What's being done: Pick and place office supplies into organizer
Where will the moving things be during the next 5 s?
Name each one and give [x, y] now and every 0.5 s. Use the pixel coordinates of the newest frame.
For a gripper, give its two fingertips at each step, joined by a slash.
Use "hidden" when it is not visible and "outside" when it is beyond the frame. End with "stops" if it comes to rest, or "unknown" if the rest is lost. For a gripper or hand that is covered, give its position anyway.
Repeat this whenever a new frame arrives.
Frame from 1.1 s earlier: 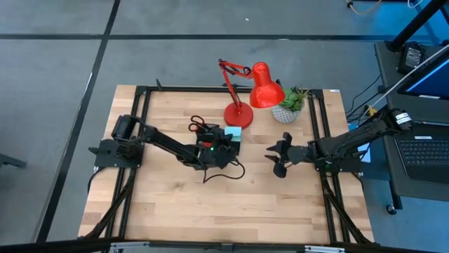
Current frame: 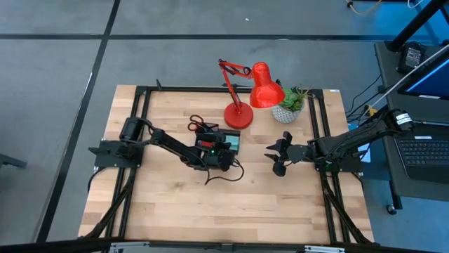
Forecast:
robot's left gripper: [231, 143]/[231, 143] [231, 143]/[231, 144] [231, 142]/[232, 146] [232, 144]/[232, 149] [225, 140]/[225, 145] [197, 124]/[199, 129] [181, 122]/[183, 127] [170, 119]/[171, 124] [173, 124]/[175, 129] [175, 124]/[177, 129] [173, 121]/[176, 125]
robot's right gripper: [264, 155]/[266, 149] [264, 155]/[266, 149] [264, 155]/[266, 149] [264, 155]/[266, 149] [264, 154]/[266, 148] [271, 142]/[273, 135] [284, 137]/[286, 131] [290, 134]/[292, 128] [285, 136]/[287, 130] [282, 140]/[283, 133] [281, 140]/[283, 134]

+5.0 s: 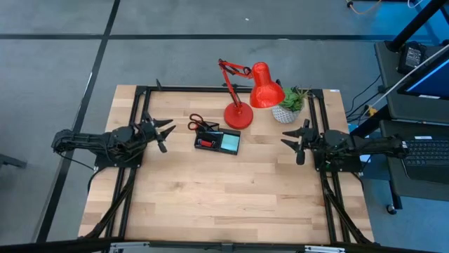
robot's right gripper: [281, 140]/[283, 134] [283, 133]/[285, 126] [284, 140]/[285, 132] [282, 141]/[282, 134] [281, 138]/[283, 131] [283, 126]/[286, 119] stops

